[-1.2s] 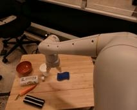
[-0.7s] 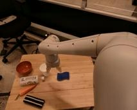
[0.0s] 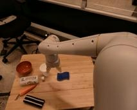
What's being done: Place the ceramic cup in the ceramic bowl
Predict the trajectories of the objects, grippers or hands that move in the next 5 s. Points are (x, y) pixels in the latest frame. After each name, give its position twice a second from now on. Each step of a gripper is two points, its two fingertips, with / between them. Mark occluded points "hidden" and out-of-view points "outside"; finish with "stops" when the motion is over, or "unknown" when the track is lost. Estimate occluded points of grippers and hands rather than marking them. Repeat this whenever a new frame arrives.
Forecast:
white ceramic cup: (45, 70) (45, 70) (45, 70) (45, 70) (45, 70) (45, 70) (45, 70) (45, 69) (40, 65) (33, 59) (23, 60)
robot's right gripper: (48, 72)/(61, 70) (48, 72)/(61, 70) (48, 72)/(61, 70) (48, 72)/(61, 70) (48, 68)/(61, 67) (47, 63)/(59, 62) (46, 64)/(57, 62) (49, 68)/(53, 67) (46, 64)/(47, 64) (38, 57)/(39, 57) (27, 56)/(28, 56)

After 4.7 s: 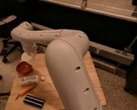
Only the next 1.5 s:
white ceramic cup: (28, 58) (21, 61) (21, 63) (22, 67)
robot's right gripper: (33, 56)/(34, 55) (25, 58)/(26, 57) (20, 62)/(30, 58) (19, 65)/(33, 59)

